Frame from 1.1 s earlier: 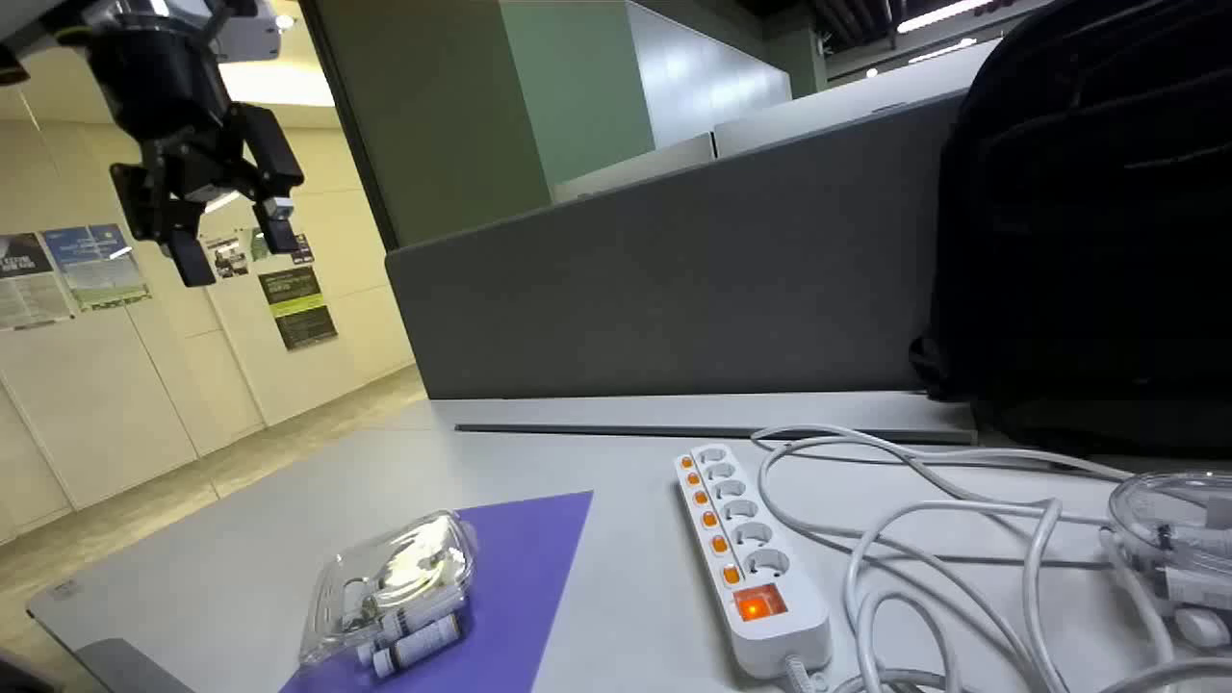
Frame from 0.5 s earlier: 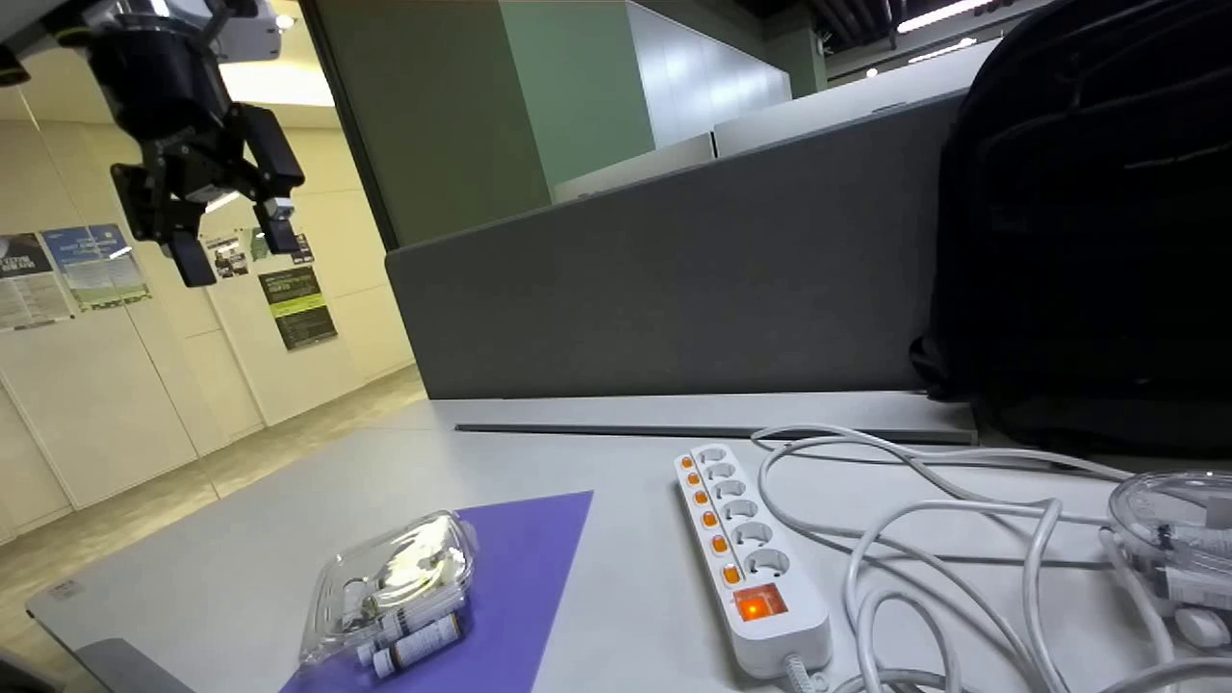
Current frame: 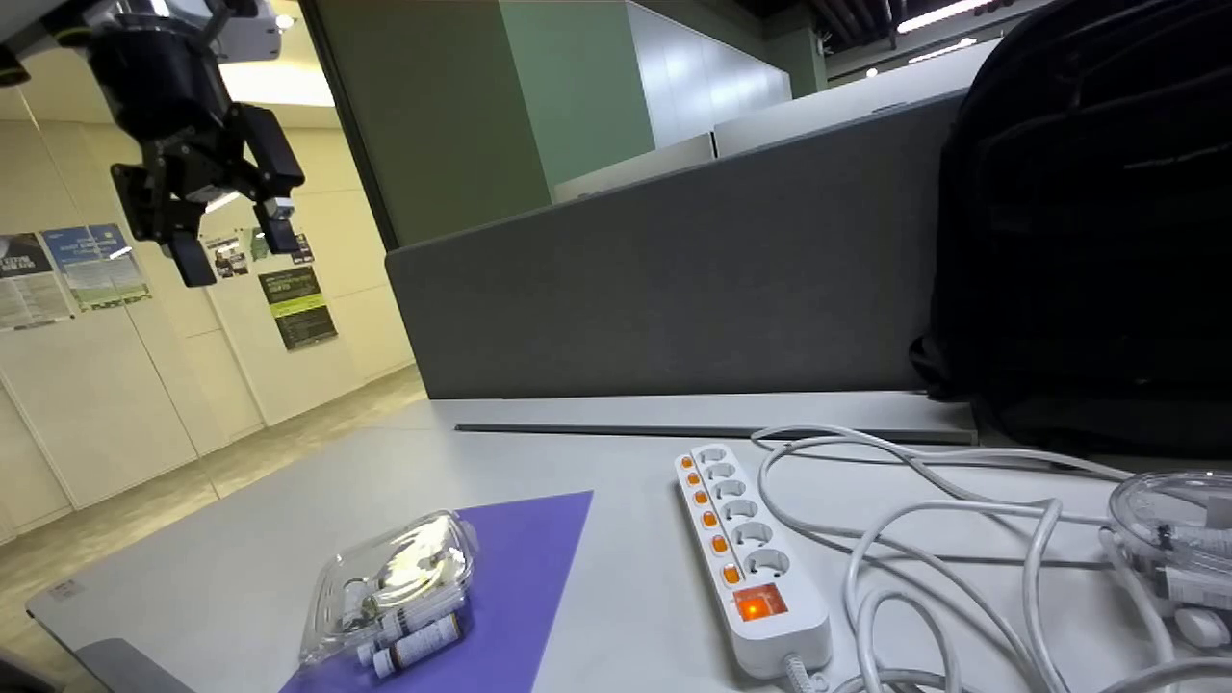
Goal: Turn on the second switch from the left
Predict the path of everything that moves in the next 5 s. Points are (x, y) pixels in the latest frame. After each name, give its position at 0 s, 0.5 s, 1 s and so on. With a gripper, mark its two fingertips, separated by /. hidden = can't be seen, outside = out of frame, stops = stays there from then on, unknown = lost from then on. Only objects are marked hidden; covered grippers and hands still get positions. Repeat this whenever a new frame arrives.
black robot gripper: (200, 283)/(285, 250) (290, 278)/(366, 243) (447, 308)/(508, 282) (558, 348)/(583, 341) (614, 373)/(622, 371) (616, 380)/(624, 377) (641, 399)/(649, 396) (670, 424)/(677, 421) (681, 443)/(689, 440) (687, 455)/(695, 453) (687, 461)/(694, 459)

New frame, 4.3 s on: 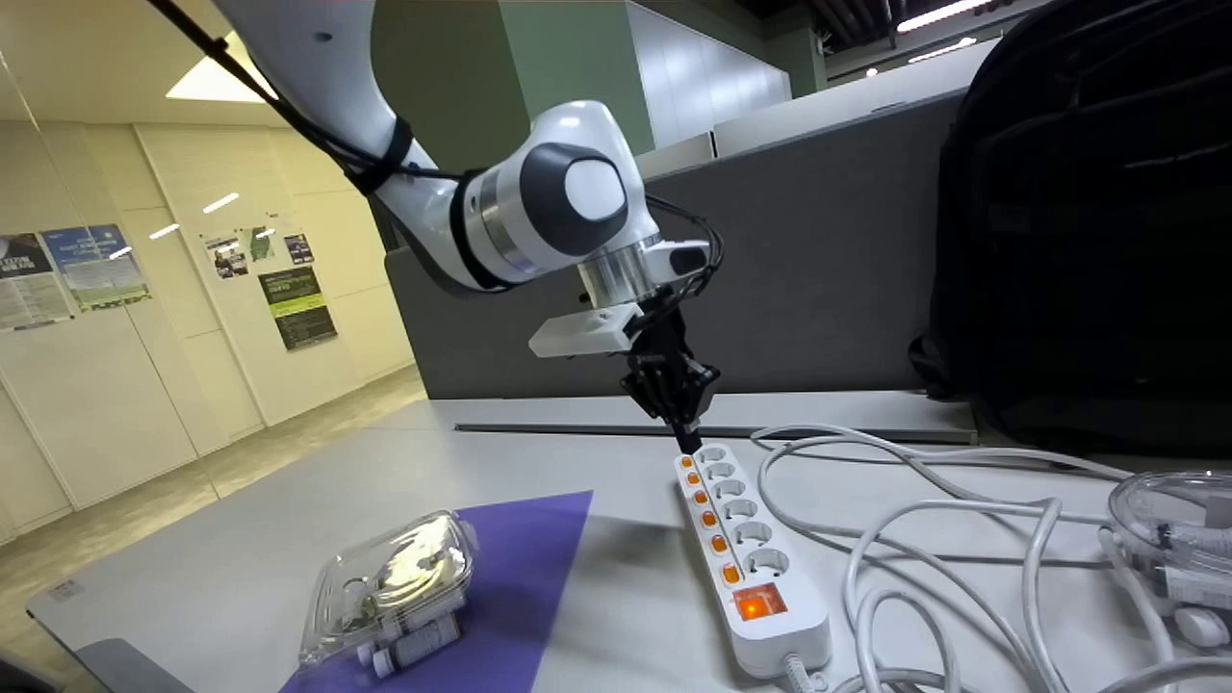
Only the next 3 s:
black robot gripper: (687, 452)/(695, 450) (687, 458)/(694, 456) (687, 464)/(694, 462) (687, 470)/(693, 468) (689, 475)/(694, 473) stops

